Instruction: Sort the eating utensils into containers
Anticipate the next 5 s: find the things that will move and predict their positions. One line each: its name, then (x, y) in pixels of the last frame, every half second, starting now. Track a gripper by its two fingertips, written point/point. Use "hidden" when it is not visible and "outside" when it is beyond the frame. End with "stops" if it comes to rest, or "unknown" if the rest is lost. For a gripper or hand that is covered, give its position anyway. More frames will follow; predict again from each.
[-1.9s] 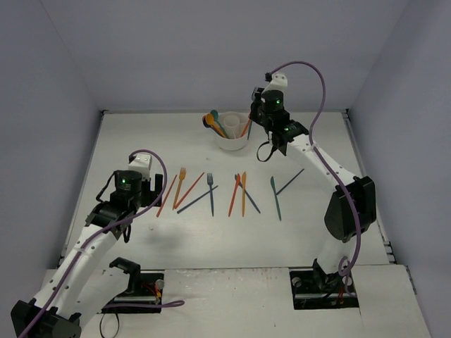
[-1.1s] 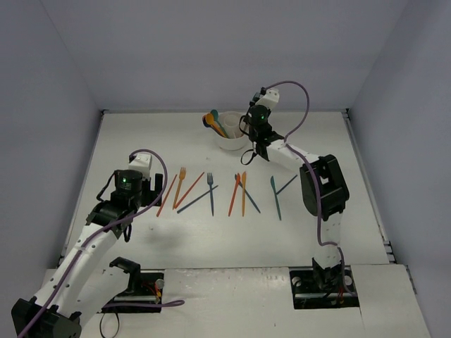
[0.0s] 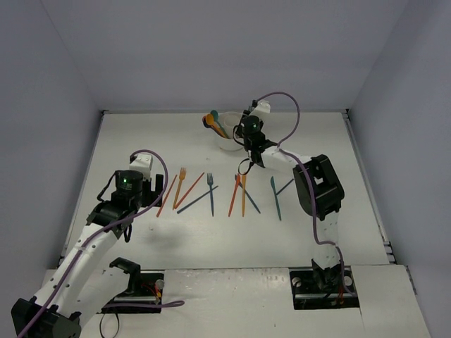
blue fork: (211, 193) (211, 193) (211, 193) (211, 193) (211, 193) (211, 192) (213, 190) (218, 178) (231, 148) (241, 123) hidden
blue chopstick: (197, 199) (197, 199) (197, 199) (197, 199) (198, 201) (199, 201) (203, 200) (207, 194) stops
robot's right gripper: (244, 123)/(248, 124) (237, 129)/(250, 129) (212, 181)/(221, 179) (209, 191)/(214, 189) (208, 187)/(212, 186) (210, 186)/(212, 185) (212, 183)/(212, 183) (215, 169)/(215, 169) (222, 155)/(222, 155) (252, 104)/(253, 104) (254, 105)/(255, 105)

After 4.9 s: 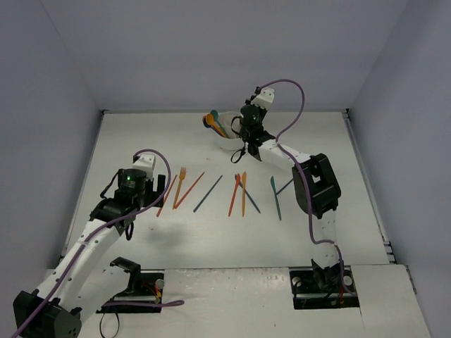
yellow-orange fork: (179, 187) (179, 187) (179, 187) (179, 187) (179, 187) (179, 187) (179, 187) (180, 180) (206, 127) (237, 109) (247, 113)
robot's left gripper: (135, 190)/(158, 193) (135, 191)/(158, 193) (136, 191)/(158, 193) (138, 188)/(161, 190) (154, 181)/(175, 184) (170, 182)/(185, 184) (178, 186)/(184, 187) (182, 182)/(182, 182) (206, 119)/(206, 119) (242, 101)/(242, 101) (248, 108)/(249, 108)
robot's right gripper: (255, 105)/(255, 105) (251, 107)/(252, 107) (248, 115)/(250, 116) (249, 106)/(265, 111) (285, 126)/(313, 132) (296, 160)/(324, 163) (299, 167)/(327, 169) (299, 169)/(327, 172) (298, 168)/(326, 170) (294, 168)/(322, 169) (291, 169)/(319, 169)

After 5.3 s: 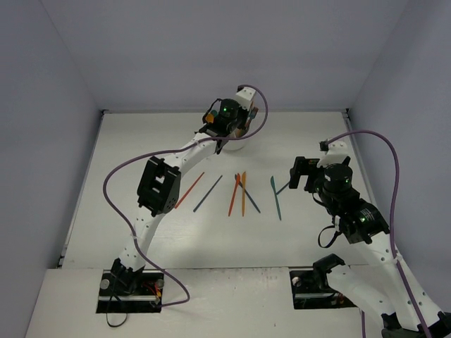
robot's left gripper: (246, 115)/(247, 115) (245, 118)/(245, 119) (243, 119)/(247, 121) (221, 121)/(239, 126) (179, 165)/(201, 170) (167, 182)/(189, 186) (158, 187)/(181, 189) (162, 187)/(176, 188) (161, 188)/(169, 189) (165, 188)/(171, 189) (170, 188)/(172, 188)
robot's right gripper: (291, 170)/(319, 170) (291, 171)/(319, 170) (290, 172)/(318, 171) (277, 180)/(302, 180) (276, 193)/(289, 194) (274, 202)/(284, 202) (269, 203)/(277, 203) (270, 190)/(280, 191) (273, 188)/(283, 189) stops

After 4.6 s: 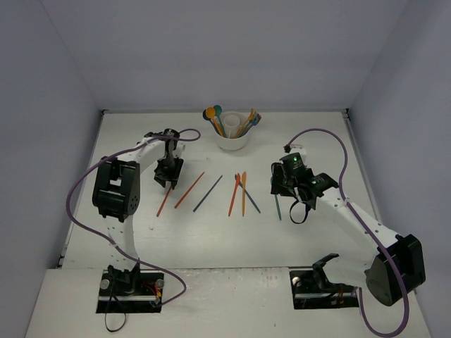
red-orange chopstick: (166, 196) (168, 196) (171, 185) (211, 108) (236, 101) (235, 98) (233, 109) (233, 116) stops
robot's left gripper: (167, 187)/(173, 188) (172, 188)/(172, 188) (175, 173)/(175, 173) (214, 98)/(214, 98) (236, 95)/(236, 95) (235, 91)/(235, 91) (232, 108)/(232, 108) (217, 109)/(230, 112) (185, 145)/(204, 152) (184, 181)/(197, 188) (192, 182)/(199, 186)
robot's right gripper: (275, 188)/(285, 189) (276, 189)/(286, 190) (277, 189)/(288, 189) (281, 183)/(292, 182) (283, 181)/(294, 180) (283, 181)/(295, 181) (284, 181)/(295, 181) (284, 181)/(296, 180) (276, 181)/(299, 178) (278, 177)/(304, 175) (283, 176)/(310, 174)

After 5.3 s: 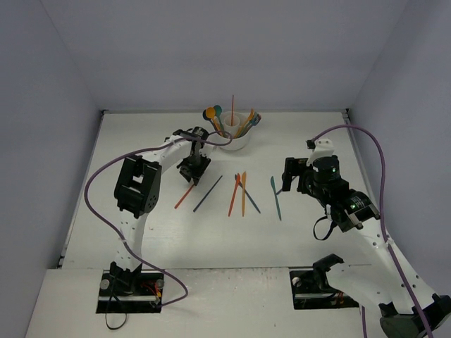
red-orange chopstick: (190, 190) (189, 187) (190, 176) (212, 109) (226, 100) (230, 102) (229, 112) stops
robot's left gripper: (191, 182)/(195, 184) (193, 184)/(193, 184) (196, 169)/(196, 169) (213, 96)/(213, 96) (227, 92)/(227, 92) (230, 96)/(230, 96) (226, 107)/(232, 108) (210, 110)/(224, 114) (192, 163)/(211, 170) (205, 189)/(218, 195) (212, 189)/(218, 192)
robot's right gripper: (284, 176)/(310, 174) (283, 176)/(309, 175) (283, 176)/(310, 174) (286, 172)/(313, 170) (289, 170)/(317, 168) (290, 170)/(318, 168) (290, 170)/(318, 167) (290, 169)/(318, 166) (290, 169)/(318, 166) (288, 172)/(316, 169) (289, 172)/(316, 170)

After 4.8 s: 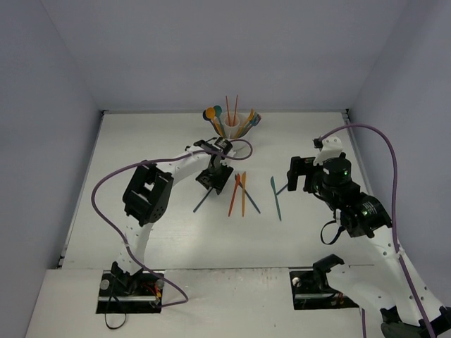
blue chopstick: (208, 194) (209, 194) (209, 176) (220, 116) (234, 96) (232, 106) (231, 113) stops
robot's left gripper: (210, 190)/(218, 193) (214, 190)/(215, 190) (212, 175)/(212, 175) (223, 102)/(223, 102) (235, 91)/(235, 91) (233, 95)/(234, 95) (225, 109)/(233, 111) (183, 103)/(206, 108) (151, 180)/(174, 185) (150, 190)/(172, 195) (149, 190)/(171, 195)
robot's right gripper: (289, 172)/(316, 170) (289, 173)/(316, 170) (288, 173)/(316, 170) (289, 170)/(317, 168) (287, 171)/(315, 168) (286, 171)/(314, 168) (287, 169)/(315, 169) (296, 167)/(319, 174) (297, 175)/(307, 179) (297, 174)/(302, 176) (301, 173)/(301, 173)

